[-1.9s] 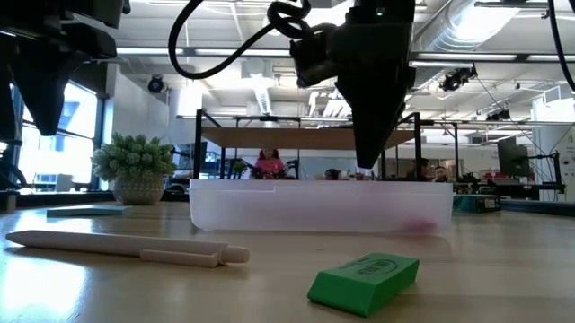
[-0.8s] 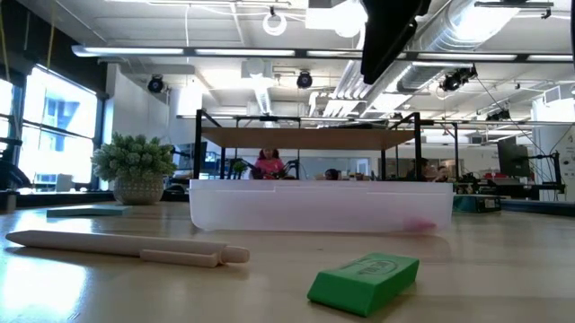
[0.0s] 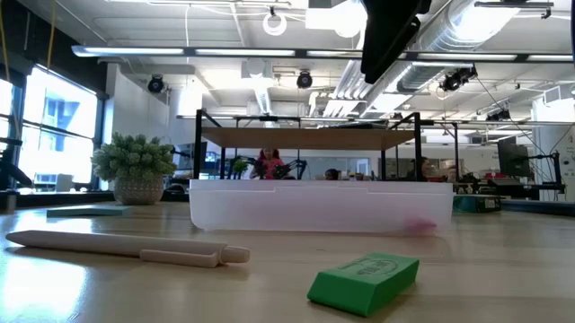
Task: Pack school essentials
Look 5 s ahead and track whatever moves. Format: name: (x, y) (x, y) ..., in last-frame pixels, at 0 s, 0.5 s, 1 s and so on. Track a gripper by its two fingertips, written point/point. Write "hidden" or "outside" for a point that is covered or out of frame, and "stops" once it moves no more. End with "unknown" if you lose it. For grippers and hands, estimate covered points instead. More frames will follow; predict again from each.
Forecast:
red-handled scissors: hidden hidden hidden hidden hidden hidden (76, 118) (209, 115) (274, 126) hidden hidden
robot's left gripper: outside outside outside outside outside outside outside (181, 131)/(174, 131) (255, 131)/(250, 130) (251, 154)/(245, 151) (253, 145)/(243, 140)
robot's right gripper: (365, 75)/(370, 83) (365, 75)/(370, 83) (365, 74)/(370, 83) (369, 74)/(374, 83) (370, 74)/(374, 83) (370, 74)/(374, 83) (377, 74)/(380, 82) (390, 51)/(393, 60) (392, 53)/(396, 59) (398, 55)/(402, 61) (404, 54)/(407, 62)

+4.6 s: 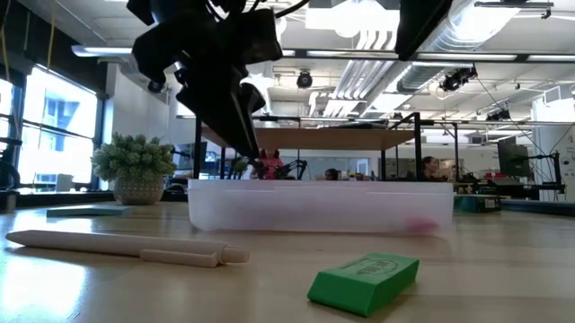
green eraser: (364, 283) (364, 283) (364, 283) (364, 283) (364, 283) (364, 283) (363, 283) (362, 283) (360, 280) (364, 278) (343, 233)
robot's left gripper: (253, 153)/(246, 150) (242, 138)/(230, 132) (200, 119)/(185, 114) (126, 139)/(100, 135) (31, 158)/outside outside outside stops
robot's right gripper: (399, 55)/(403, 61) (405, 51)/(408, 60) (394, 13)/(394, 30) outside outside (409, 6)/(321, 78) (443, 250)/(325, 229) outside/(348, 292) (395, 314)/(373, 304) (392, 303)/(377, 297) (380, 229)/(366, 228)

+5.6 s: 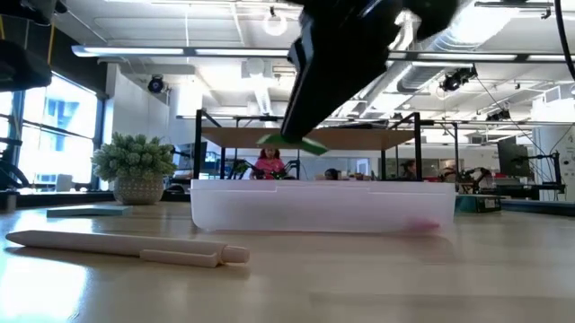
green eraser: (293, 144) (301, 165) hidden hidden hidden hidden hidden hidden hidden hidden hidden
pale pink pen: (133, 248) (133, 248) (133, 248) (133, 248) (133, 248) (133, 248) (135, 247) (145, 246) (166, 244) stops
robot's left gripper: outside outside (52, 147)/(4, 142) (105, 143)/(53, 132) (158, 67)/(90, 24) (161, 131)/(91, 117) (85, 205)/(6, 220) (93, 211)/(30, 228) (129, 205)/(91, 223) (146, 104)/(55, 95) (258, 55)/(204, 29)
robot's right gripper: (288, 140)/(286, 140) (301, 167)/(300, 167) (309, 169)/(306, 168) (314, 109)/(314, 114) (318, 66)/(322, 75) (321, 68)/(324, 76) stops

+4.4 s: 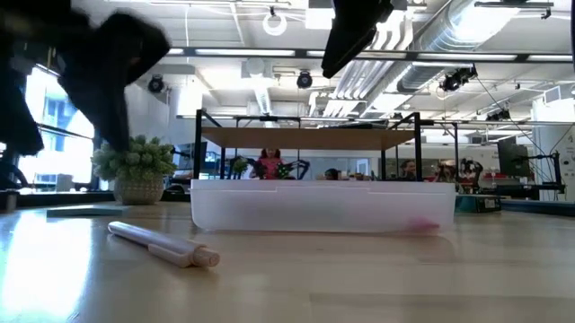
pale pink pen: (164, 245) (164, 245) (164, 245) (164, 245) (164, 245) (158, 246) (140, 245) (123, 237) (120, 235) (133, 235) (142, 235)
robot's left gripper: (121, 139)/(38, 142) (247, 69)/(194, 52) (250, 123)/(171, 112) (238, 234)/(146, 267) (237, 249)/(198, 266) (214, 267)/(192, 276) (200, 277)/(198, 278) (194, 257)/(193, 258) (199, 239)/(198, 239) (221, 231)/(221, 231) (235, 199)/(235, 199)

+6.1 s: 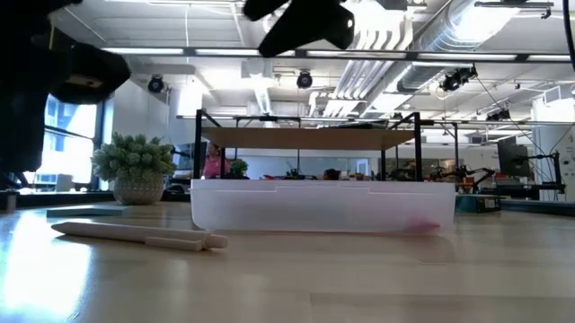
robot's left gripper: (23, 158)/(23, 158) (16, 173)/(12, 173) (80, 173)/(31, 174) (91, 208)/(49, 217) (80, 231)/(44, 241) (58, 239)/(52, 240) (72, 234)/(67, 236) (77, 228)/(73, 230) (81, 226)/(77, 227) (75, 222)/(71, 223) (66, 224)/(61, 225)
robot's right gripper: (249, 21)/(264, 56) (206, 92)/(235, 124) (172, 201)/(215, 211) (171, 225)/(213, 226) (200, 256)/(228, 245) (210, 260)/(224, 253) (218, 270)/(223, 268) (211, 276)/(224, 274) (220, 275)/(222, 275) (206, 266)/(209, 266) (204, 250)/(207, 250)

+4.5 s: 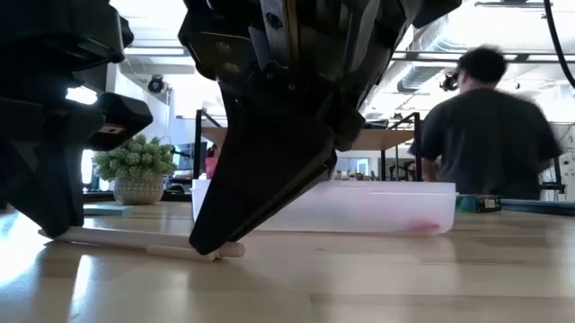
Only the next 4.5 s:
pale pink pen: (145, 241) (143, 243) (140, 247) (164, 249) (183, 249) stops
robot's left gripper: (75, 222)/(71, 223) (66, 224)/(61, 225) (60, 230)/(26, 237) (62, 231)/(49, 233) (89, 218)/(81, 218) (74, 245)/(54, 247) (73, 260)/(51, 264) (72, 261)/(55, 264) stops
robot's right gripper: (206, 266)/(209, 266) (204, 250)/(207, 250) (204, 250)/(207, 250) (226, 261)/(238, 262) (252, 272)/(264, 271) (258, 295)/(273, 291) (271, 295)/(283, 291) (321, 279)/(320, 272) (305, 244)/(299, 243) (294, 243)/(291, 242)

